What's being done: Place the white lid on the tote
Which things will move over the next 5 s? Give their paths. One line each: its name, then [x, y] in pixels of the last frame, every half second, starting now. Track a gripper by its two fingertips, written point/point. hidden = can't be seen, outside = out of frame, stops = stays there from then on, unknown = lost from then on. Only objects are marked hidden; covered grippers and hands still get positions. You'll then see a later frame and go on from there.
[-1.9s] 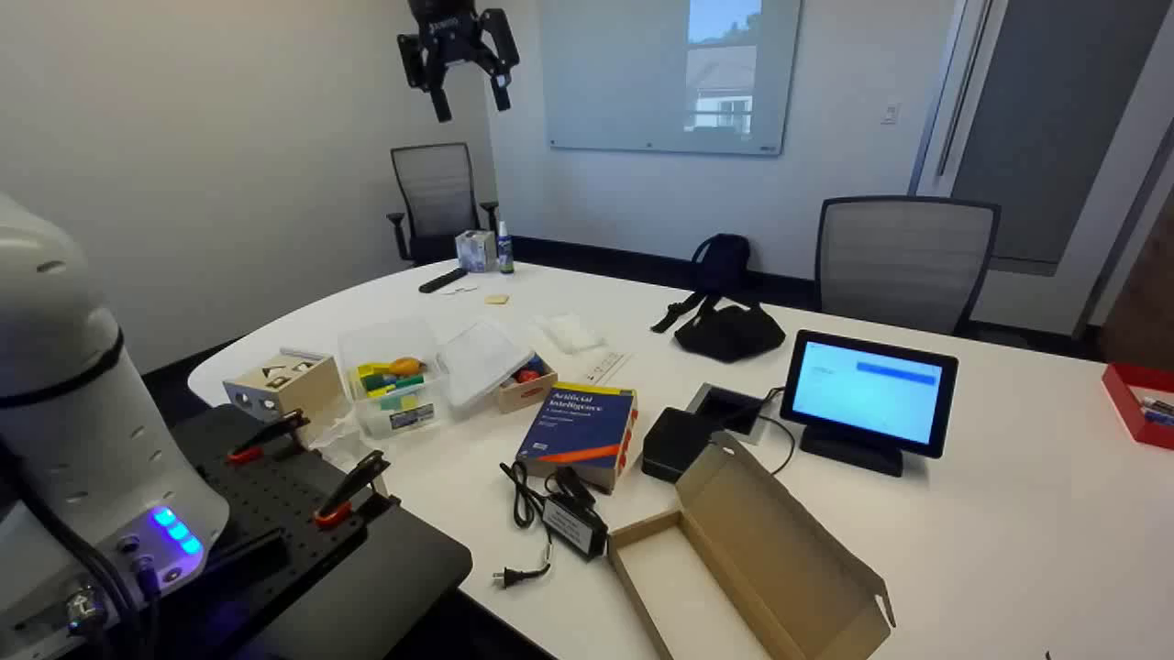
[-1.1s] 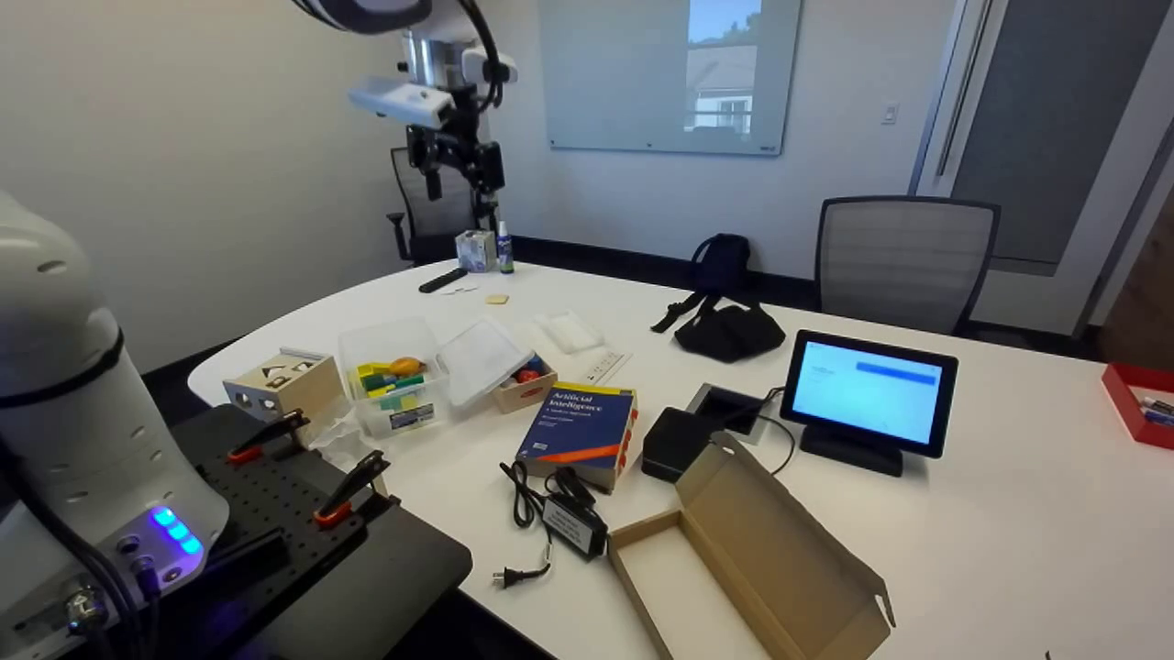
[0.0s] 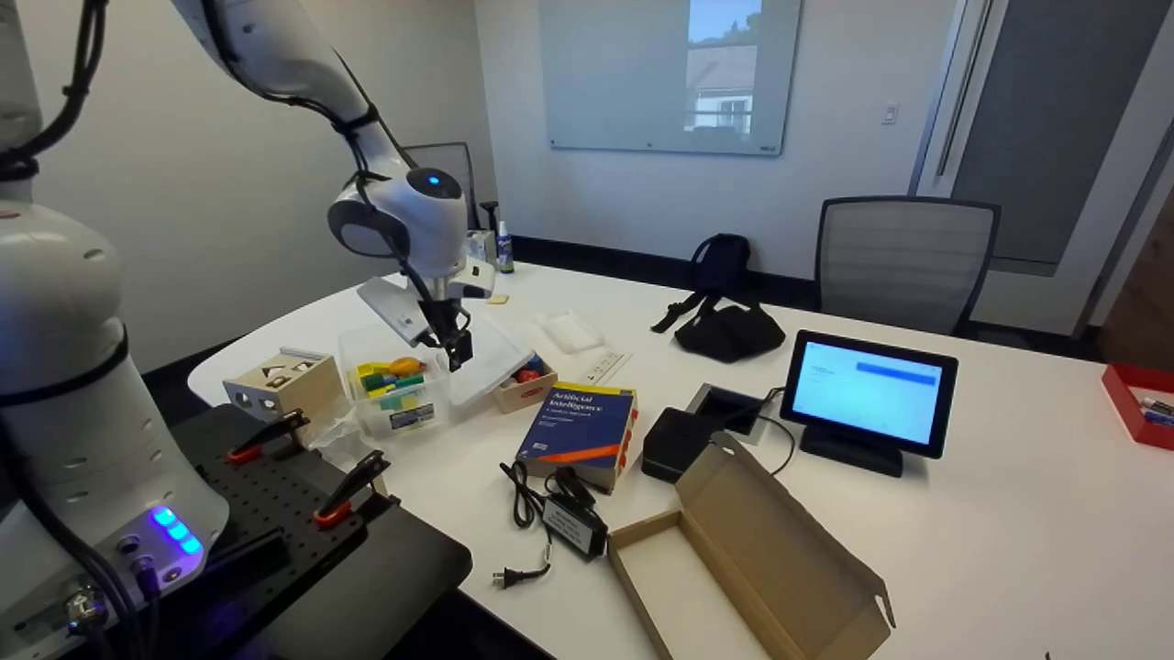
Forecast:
white plastic lid: [481, 361] [481, 361] [481, 361] [481, 361] [481, 361] [478, 357] [475, 353] [481, 319] [456, 274] [405, 269] [382, 282]
gripper: [454, 369]/[424, 342] [486, 390]/[459, 365] [490, 397]/[464, 372] [486, 402]/[462, 376] [492, 405]/[469, 380] [489, 398]/[478, 385] [492, 365]/[487, 360] [491, 319]/[488, 315] [462, 267]/[461, 264] [412, 260]/[411, 258] [387, 290]/[386, 287]

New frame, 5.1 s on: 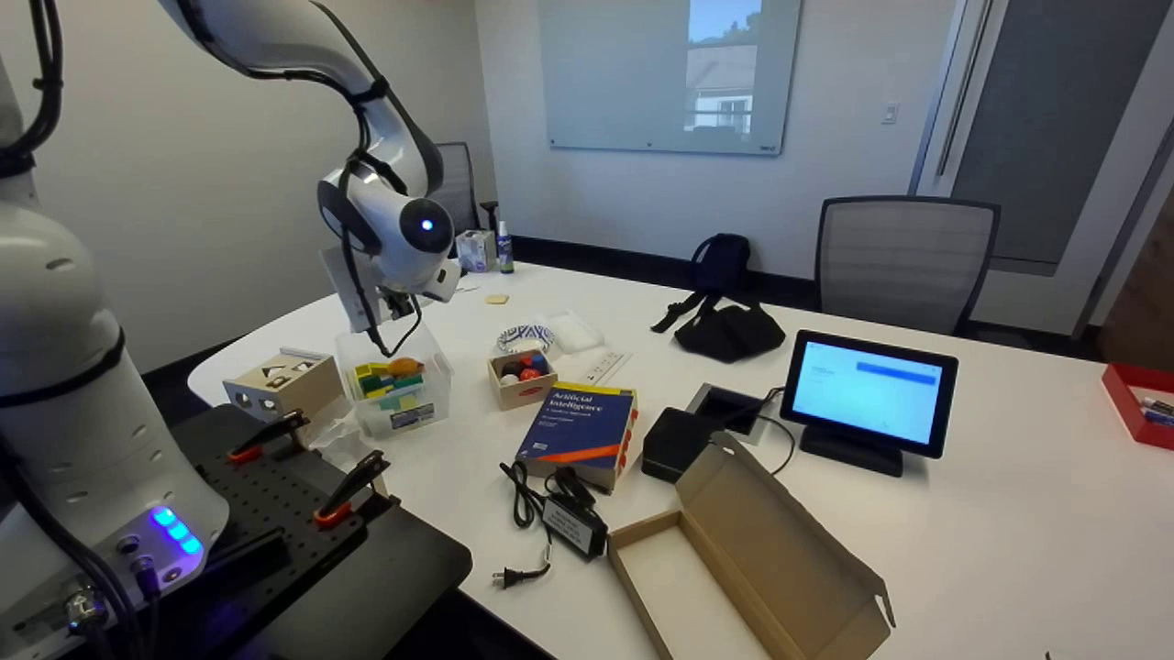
white plastic lid: [378, 286] [370, 296] [365, 290] [357, 288] [347, 293] [337, 299] [340, 310] [349, 324] [360, 331] [371, 333] [378, 337]
gripper: [385, 299]/[383, 296] [368, 313]/[367, 311] [372, 296]/[371, 294] [366, 281]/[365, 278] [346, 287]/[345, 284] [345, 298]/[343, 296] [349, 319]/[348, 316] [358, 336]/[356, 334] [368, 347]/[367, 345] [384, 345]/[383, 343] [384, 348]/[382, 346]

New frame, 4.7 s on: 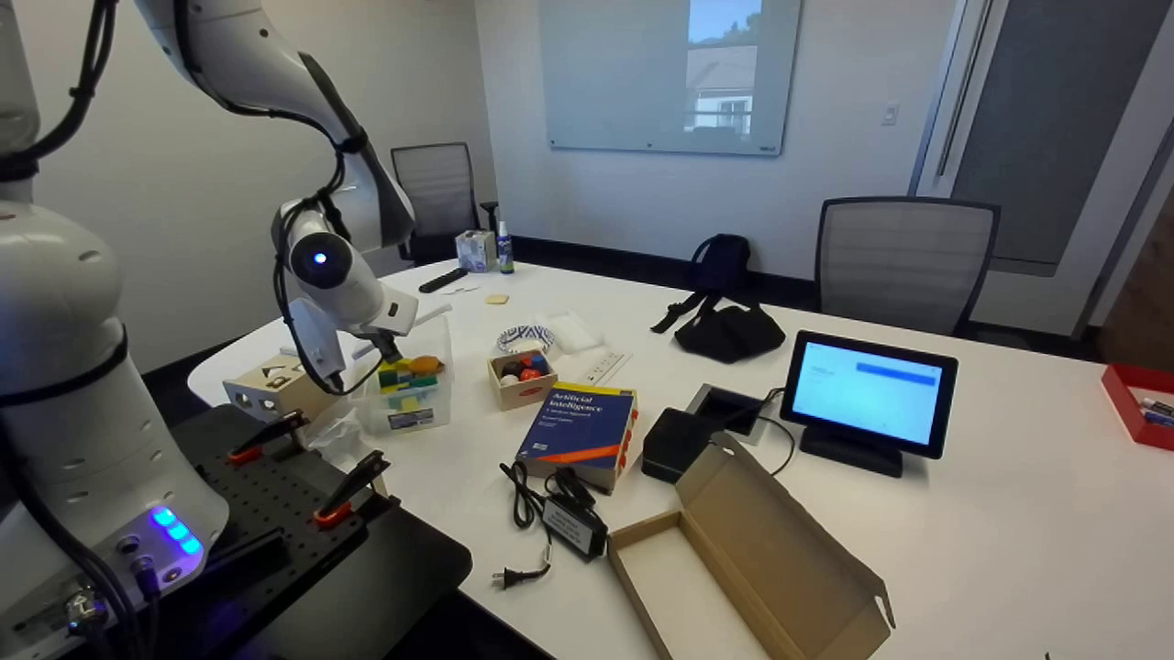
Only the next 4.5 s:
white plastic lid: [376, 334] [380, 339] [392, 350] [398, 356] [398, 356] [398, 356] [399, 356] [400, 356] stops
gripper: [385, 345]/[384, 343] [382, 351]/[380, 349] [382, 385]/[369, 365] [388, 397]/[366, 365] [389, 382]/[360, 355] [401, 375]/[367, 354] [407, 390]/[372, 372] [410, 393]/[375, 376] [420, 399]/[385, 383] [423, 397]/[389, 381]

